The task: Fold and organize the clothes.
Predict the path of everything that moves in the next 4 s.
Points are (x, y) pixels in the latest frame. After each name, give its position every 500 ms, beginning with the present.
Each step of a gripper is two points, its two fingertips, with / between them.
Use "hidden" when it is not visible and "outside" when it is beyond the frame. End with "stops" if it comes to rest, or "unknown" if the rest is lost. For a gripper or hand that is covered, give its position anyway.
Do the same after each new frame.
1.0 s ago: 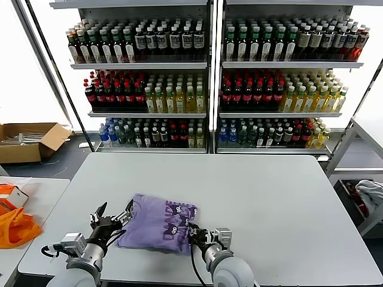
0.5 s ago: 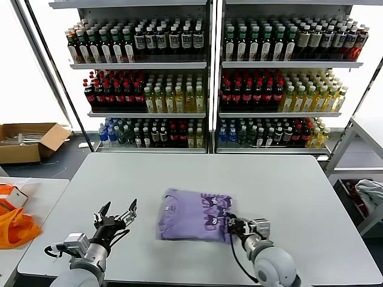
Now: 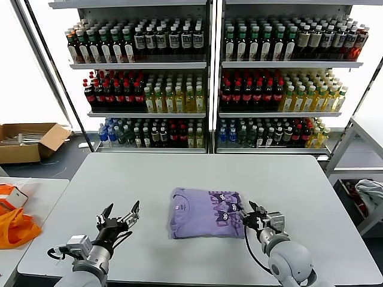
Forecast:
robot's left gripper: (112, 205)/(137, 202) (118, 207)/(142, 205) (120, 209)/(144, 207) (121, 210)/(145, 207) (117, 201)/(141, 199) (118, 197)/(142, 196) (116, 198)/(141, 196) (116, 199)/(141, 198) (118, 200)/(143, 200)
robot's right gripper: (249, 203)/(237, 205) (242, 212)/(219, 216) (242, 219)/(218, 221) (242, 225)/(218, 227) (260, 208)/(235, 210) (291, 199)/(265, 197) (295, 197)/(269, 195) stops

